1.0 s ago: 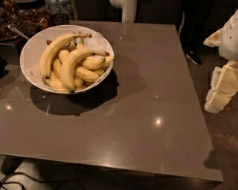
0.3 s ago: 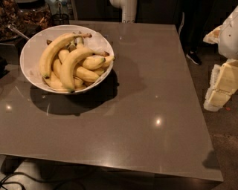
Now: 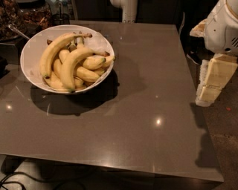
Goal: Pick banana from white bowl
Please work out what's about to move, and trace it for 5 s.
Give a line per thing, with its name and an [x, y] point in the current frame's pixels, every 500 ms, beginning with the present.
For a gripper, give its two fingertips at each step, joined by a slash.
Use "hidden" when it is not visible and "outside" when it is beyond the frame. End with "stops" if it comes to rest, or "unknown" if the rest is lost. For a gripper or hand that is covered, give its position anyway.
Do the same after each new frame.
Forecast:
robot gripper: [202, 105]/[190, 35] [188, 101]/[167, 33] [180, 99]/[153, 31] [164, 89]/[135, 25] [148, 79]/[117, 19] [134, 72]/[103, 16] [123, 71]/[96, 16] [112, 71]/[86, 18] [103, 69]/[76, 21] [99, 67]/[73, 24] [95, 65]/[70, 26]

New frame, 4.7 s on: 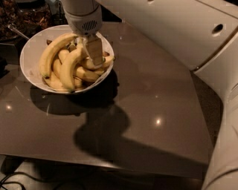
yellow banana: [75, 63] [75, 63] [75, 63] [75, 63] [75, 63] [75, 63] [75, 64] [76, 64] [83, 66] [89, 69] [88, 71]
robot gripper: [97, 66]/[73, 24] [94, 65]/[69, 27] [91, 64]/[66, 29] [88, 64]/[64, 32] [86, 67]/[64, 37] [85, 67]/[69, 44] [84, 66]/[75, 52] [85, 66]/[76, 52] [92, 68]/[83, 54] [98, 71]/[89, 56] [98, 73]/[90, 58]

